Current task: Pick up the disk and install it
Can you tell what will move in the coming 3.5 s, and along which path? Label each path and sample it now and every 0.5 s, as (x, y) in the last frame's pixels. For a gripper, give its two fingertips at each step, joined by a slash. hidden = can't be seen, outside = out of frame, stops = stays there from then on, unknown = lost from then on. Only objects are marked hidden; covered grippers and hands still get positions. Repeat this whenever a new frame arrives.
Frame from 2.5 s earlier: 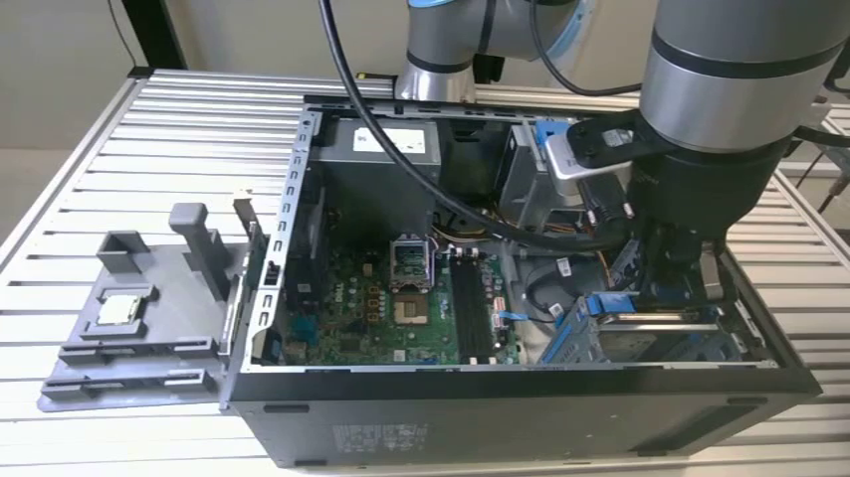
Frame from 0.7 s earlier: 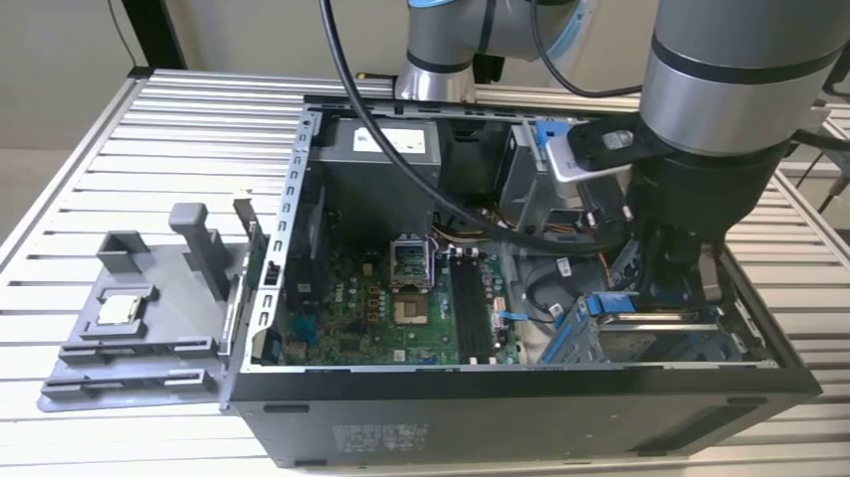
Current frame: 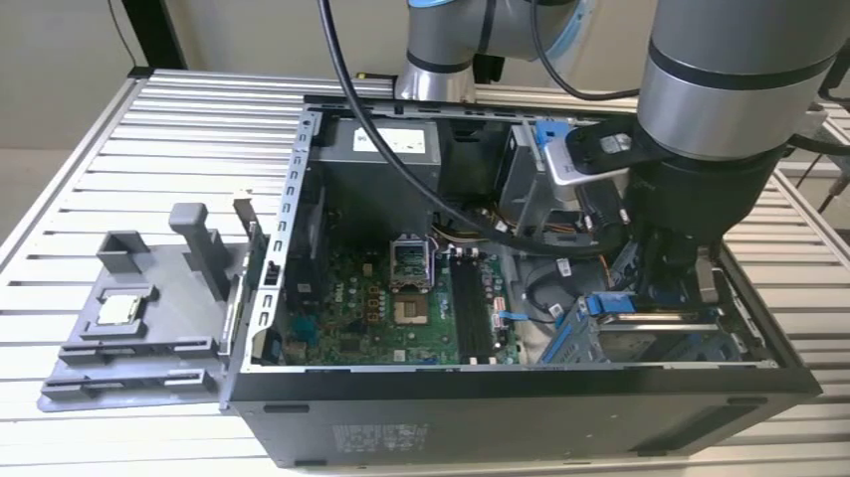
gripper: (655, 296)/(655, 296) (653, 298)/(653, 298) (653, 299)/(653, 299) (638, 251)/(676, 335) (645, 242)/(685, 327) (656, 224)/(702, 311) (672, 251)/(688, 281) (685, 261)/(685, 261)

